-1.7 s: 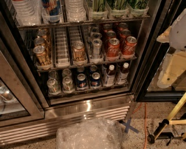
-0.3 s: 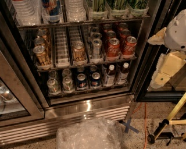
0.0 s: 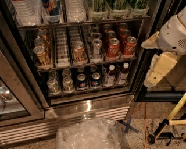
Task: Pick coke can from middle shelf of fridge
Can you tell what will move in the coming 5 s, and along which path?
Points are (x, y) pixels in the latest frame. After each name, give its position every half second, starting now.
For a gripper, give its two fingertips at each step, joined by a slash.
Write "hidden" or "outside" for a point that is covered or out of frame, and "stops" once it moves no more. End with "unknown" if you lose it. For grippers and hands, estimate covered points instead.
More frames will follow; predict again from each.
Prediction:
robot gripper: (142, 45)/(146, 86) (129, 59)/(135, 89) (122, 66)/(132, 93) (119, 69)/(131, 96) (116, 69)/(130, 95) (111, 76)/(128, 106) (108, 80)/(126, 111) (106, 81)/(124, 114) (102, 81)/(114, 118) (103, 79)/(103, 116) (105, 76)/(99, 113)

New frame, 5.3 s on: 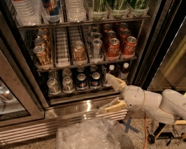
robot gripper: (106, 75)/(98, 111) (111, 82)/(94, 114) (116, 85)/(95, 113) (122, 86)/(98, 109) (127, 88)/(101, 105) (136, 79)/(109, 90) (138, 77)/(108, 89) (143, 69)/(109, 84) (144, 66)/(109, 82) (142, 61)/(107, 76) (139, 59)/(107, 72)

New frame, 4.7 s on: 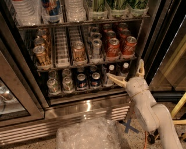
robot gripper: (142, 60)/(107, 74) (137, 58)/(107, 71) (133, 56)/(108, 67) (127, 56)/(111, 63) (123, 57)/(116, 60) (120, 58)/(117, 59) (118, 58)/(115, 59) (117, 59)/(115, 60) (119, 58)/(111, 61) (123, 56)/(106, 62) (118, 54)/(108, 58)

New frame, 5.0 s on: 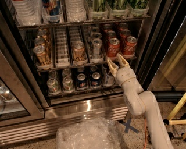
slim silver can: (96, 49) (96, 49) (96, 49) (96, 49) (96, 49) (94, 50) (92, 50) (91, 50) (93, 50) (95, 49) (96, 49)
robot gripper: (118, 54)/(108, 58) (120, 52)/(105, 58) (121, 50)/(102, 57) (119, 47)/(101, 54) (116, 44)/(103, 49) (117, 43)/(101, 49) (118, 43)/(99, 50) (119, 43)/(98, 50) (118, 43)/(100, 49) (117, 43)/(102, 49) (117, 43)/(102, 49)

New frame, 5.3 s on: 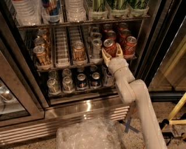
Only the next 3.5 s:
red Coca-Cola can: (110, 48) (112, 48) (112, 48) (113, 47) (113, 47) (114, 49) (114, 54) (116, 68)
red Coca-Cola can: (110, 40) (110, 40) (110, 40) (109, 40) (109, 40) (109, 40) (113, 48) (113, 48)
red Coca-Cola can: (107, 33) (107, 33) (107, 33) (107, 33) (107, 33) (107, 33) (109, 40) (110, 40)
robot gripper: (117, 43)/(103, 48) (119, 42)/(104, 47) (119, 41)/(104, 46) (119, 40)/(104, 46) (120, 40)/(105, 46) (121, 42)/(105, 48) (121, 47)/(105, 54) (123, 62)/(107, 69)

